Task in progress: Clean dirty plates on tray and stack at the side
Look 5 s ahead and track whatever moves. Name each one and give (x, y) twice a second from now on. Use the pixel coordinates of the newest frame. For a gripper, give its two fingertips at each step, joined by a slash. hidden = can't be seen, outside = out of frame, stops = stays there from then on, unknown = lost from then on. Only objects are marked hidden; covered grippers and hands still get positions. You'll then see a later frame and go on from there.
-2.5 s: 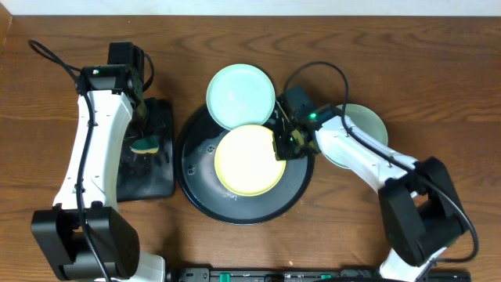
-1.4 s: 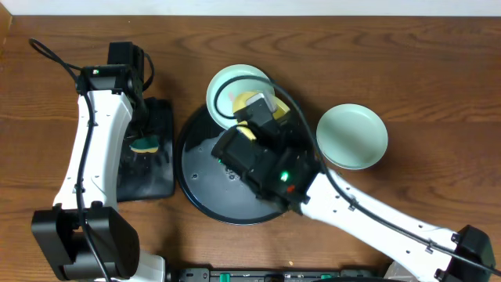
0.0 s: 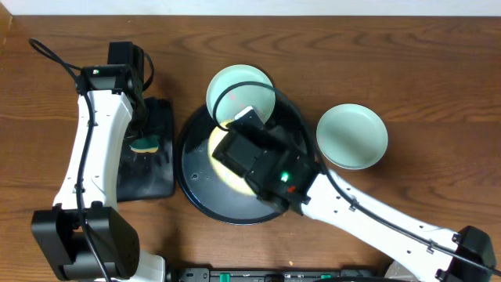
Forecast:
yellow plate: (243, 157) (288, 143) (334, 129) (352, 129) (352, 135) stops
mint green plate: (240, 98) (240, 98) (240, 98) (240, 98) (240, 98) (240, 98) (241, 102) (243, 105) (249, 108) (244, 130) (241, 143)
green and yellow sponge: (144, 139) (144, 139) (144, 139) (144, 139) (144, 137) (144, 136) (144, 136) (144, 136) (149, 135) (175, 126) (203, 128)
robot's left gripper: (146, 132)/(148, 131) (146, 132)/(148, 131) (146, 132)/(148, 131) (146, 132)/(148, 131) (146, 130)/(148, 130) (146, 129)/(148, 128) (146, 129)/(148, 128) (146, 129)/(148, 128) (148, 128)/(150, 128) (168, 123)/(170, 122) (210, 122)/(212, 122)
robot's right gripper: (273, 135)/(273, 135) (300, 109)/(300, 109) (390, 113)/(390, 113) (387, 132)/(391, 133) (345, 81)/(370, 84) (275, 63)/(293, 59) (267, 87)/(269, 86) (272, 93)/(272, 93) (283, 109)/(283, 109) (274, 139)/(274, 139) (273, 139)/(273, 139)

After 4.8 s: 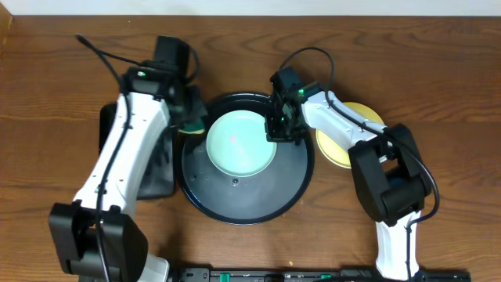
mint green plate: (241, 143) (241, 143) (241, 143) (241, 143) (241, 143) (240, 143) (239, 144) (239, 145) (239, 145) (243, 141) (255, 132)
green and yellow sponge: (191, 121) (222, 140) (241, 152) (236, 153) (229, 148) (236, 146) (238, 152) (231, 151) (209, 138) (186, 129) (163, 127)
robot's left gripper: (193, 114)/(195, 114) (233, 136)/(234, 136) (248, 153)/(250, 153) (241, 150)/(243, 150) (229, 153)/(231, 153) (238, 145)/(240, 145) (225, 154)/(227, 154) (255, 143)/(257, 144) (220, 136)/(222, 137) (173, 121)/(175, 120) (159, 119)/(161, 119)
robot's right gripper: (274, 140)/(274, 140) (273, 139)/(273, 139) (273, 139)/(273, 139) (273, 140)/(273, 140) (273, 139)/(273, 139) (273, 139)/(273, 139) (271, 140)/(271, 140) (271, 140)/(271, 140) (271, 140)/(271, 140) (274, 141)/(274, 141) (287, 115)/(287, 115)

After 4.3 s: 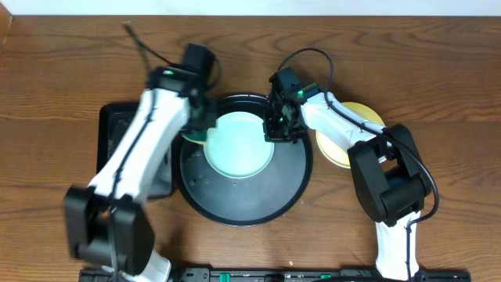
mint green plate: (239, 145) (250, 136) (260, 122) (265, 107) (275, 96) (279, 92) (279, 91) (277, 90) (265, 114) (282, 114) (346, 112)
green and yellow sponge: (196, 130) (173, 128) (157, 126) stops
robot's left gripper: (197, 123)/(199, 123) (160, 119)/(162, 119) stops
robot's right gripper: (271, 140)/(271, 140) (284, 123)/(284, 123) (287, 111)/(287, 111) (287, 100)/(287, 100) (298, 94)/(298, 94) (302, 91)/(302, 91) (301, 90)/(301, 90) (300, 90)/(300, 90) (292, 100)/(292, 100) (327, 94)/(327, 94) (388, 119)/(388, 119)

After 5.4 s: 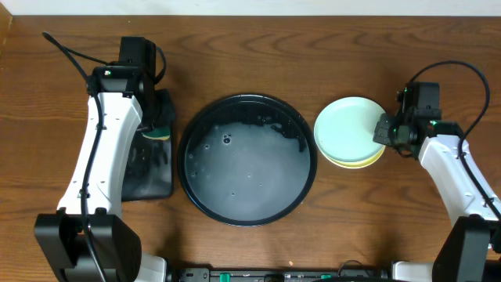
green and yellow sponge: (157, 126) (142, 128) (139, 143) (145, 152) stops
robot's left gripper: (158, 119)/(160, 119) (142, 122)/(144, 121) (141, 136)/(143, 135) (136, 155)/(162, 149) (112, 114)/(144, 106) stops
robot's right gripper: (388, 132)/(388, 132) (375, 130)/(402, 139) (368, 97)/(408, 105) (366, 100)/(406, 107) (393, 54)/(441, 62) (426, 75)/(485, 84) (422, 114)/(479, 124) (410, 137)/(457, 148) (394, 151)/(434, 159) (388, 156)/(423, 165) (388, 156)/(423, 165)

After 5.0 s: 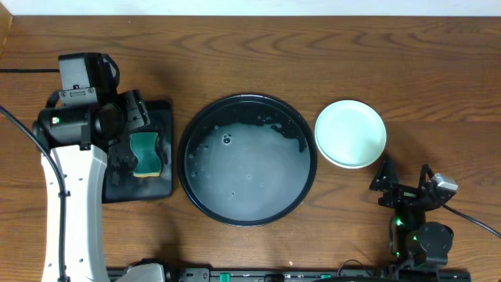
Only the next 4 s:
robot's left gripper: (112, 115)/(144, 106) (113, 115)/(144, 107) (109, 104)/(144, 97) (127, 148)/(158, 144) (134, 163)/(165, 161) stops

